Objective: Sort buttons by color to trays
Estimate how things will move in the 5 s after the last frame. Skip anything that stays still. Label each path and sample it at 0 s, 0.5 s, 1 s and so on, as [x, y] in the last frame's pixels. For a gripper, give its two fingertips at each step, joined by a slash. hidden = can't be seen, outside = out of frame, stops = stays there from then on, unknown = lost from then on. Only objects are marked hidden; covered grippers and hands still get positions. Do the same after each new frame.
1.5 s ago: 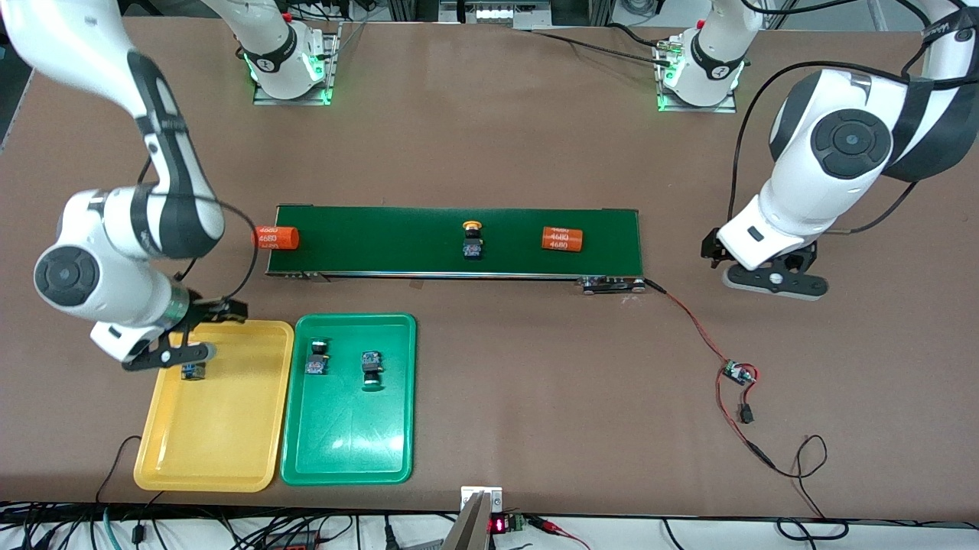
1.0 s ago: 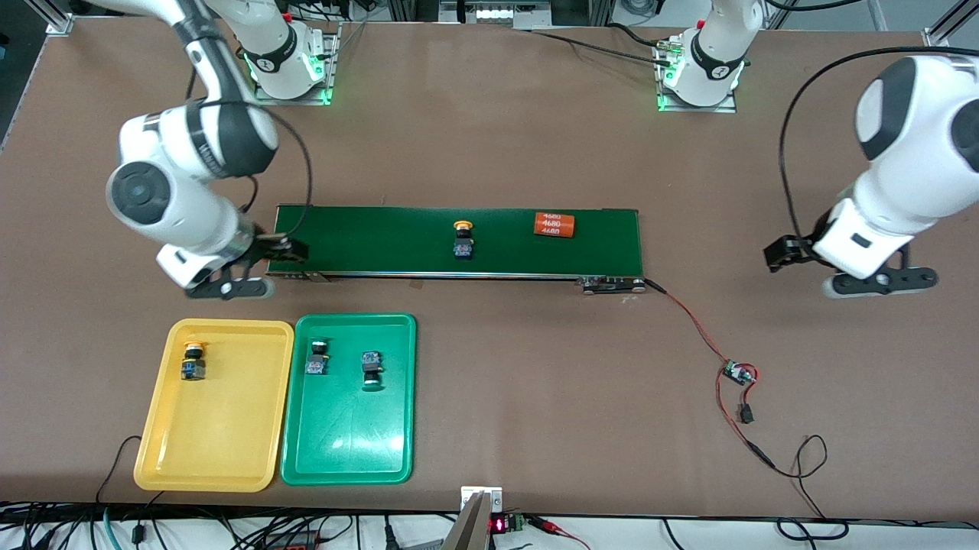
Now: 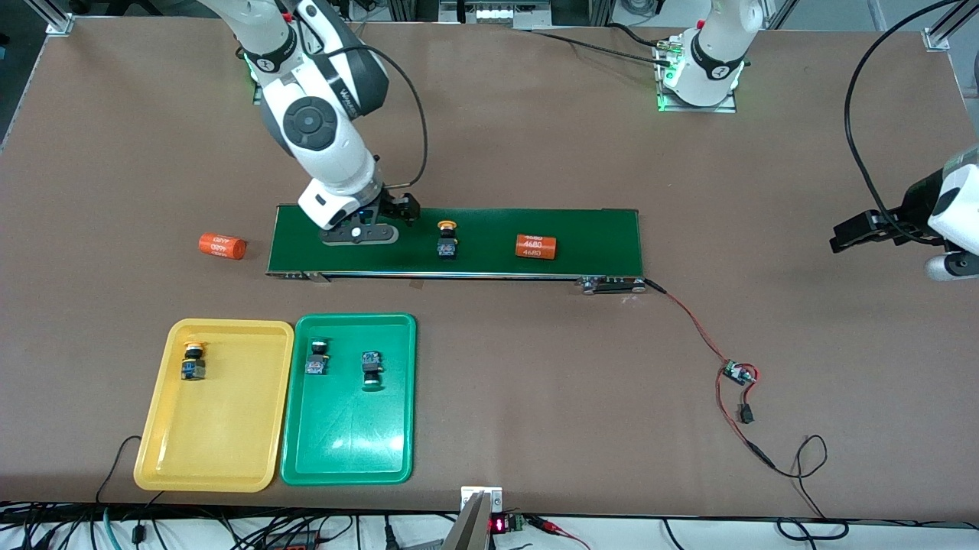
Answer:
yellow-capped push button: [447, 240] [438, 240] [430, 240] [422, 240] [414, 240] [406, 240] [378, 260] [315, 308] [267, 345] [252, 356] [251, 360]
orange cylinder: [535, 246] [527, 242] [519, 238] [511, 238] [503, 238] [494, 238] [486, 238] [478, 238] [470, 238] [460, 238] [452, 238]
robot's left gripper: [833, 247]/[890, 240] [835, 240]/[894, 233] [844, 239]/[903, 233] [845, 234]/[904, 228] [838, 233]/[897, 228] [837, 227]/[895, 222] [846, 215]/[903, 208] [839, 214]/[901, 212] [841, 249]/[901, 246] [850, 251]/[910, 247] [861, 236]/[923, 230]
robot's right gripper: [364, 225]/[408, 223] [378, 227]/[421, 227] [382, 231]/[424, 232] [386, 233]/[427, 235] [391, 236]/[430, 239] [398, 244]/[416, 245] [383, 264]/[401, 265] [295, 317]/[315, 316] [273, 357]/[293, 353] [239, 362]/[257, 356] [229, 364]/[261, 355]

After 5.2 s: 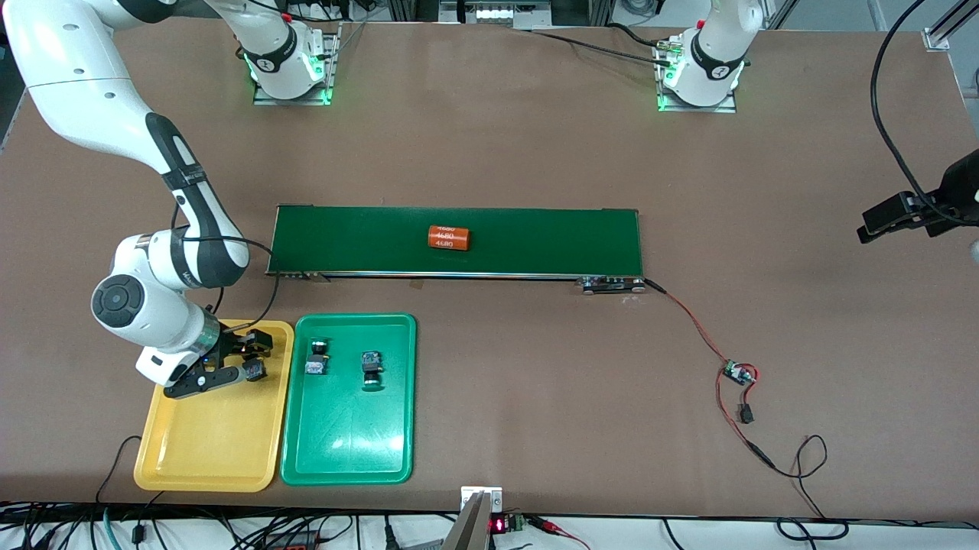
orange cylinder: [448, 238] [439, 237] [431, 237] [422, 237] [414, 237] [405, 237] [397, 237] [389, 237] [379, 237] [371, 237] [362, 237]
robot's left gripper: [862, 237]/[924, 232] [862, 242]/[925, 237] [858, 246]/[920, 241] [858, 273]/[920, 268] [886, 265]/[950, 259] [882, 265]/[946, 259] [877, 267]/[941, 261] [872, 271]/[934, 265] [876, 253]/[940, 247] [857, 257]/[920, 252] [835, 256]/[898, 254]
robot's right gripper: [223, 365]/[265, 353] [205, 364]/[251, 351] [138, 302]/[193, 298] [81, 226]/[145, 225] [95, 198]/[159, 197] [93, 192]/[157, 191] [92, 189]/[155, 192] [64, 192]/[127, 194] [64, 193]/[127, 195] [73, 194]/[136, 195] [81, 195]/[144, 195]

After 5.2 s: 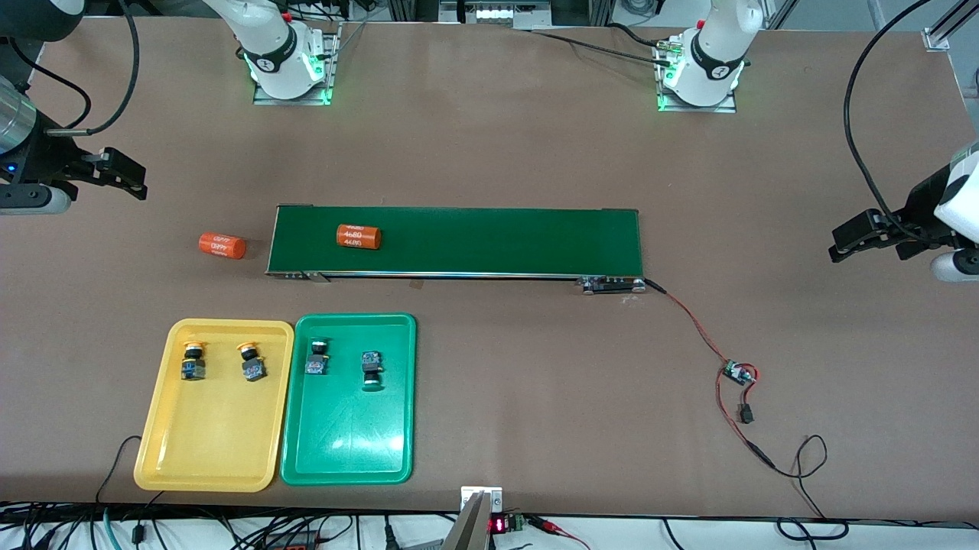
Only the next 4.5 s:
orange cylinder: [358, 237] [349, 236] [340, 236] [330, 235] [321, 235] [312, 235] [303, 235] [295, 235] [287, 235] [277, 240]
robot's left gripper: [833, 256]/[895, 254] [846, 244]/[907, 238] [884, 240]/[947, 236] [868, 226]/[930, 221] [862, 224]/[926, 223] [869, 226]/[932, 223] [861, 225]/[924, 224] stops
robot's right gripper: [78, 195]/[142, 195] [81, 198]/[144, 198] [80, 199]/[143, 198] [103, 203]/[161, 201] stops

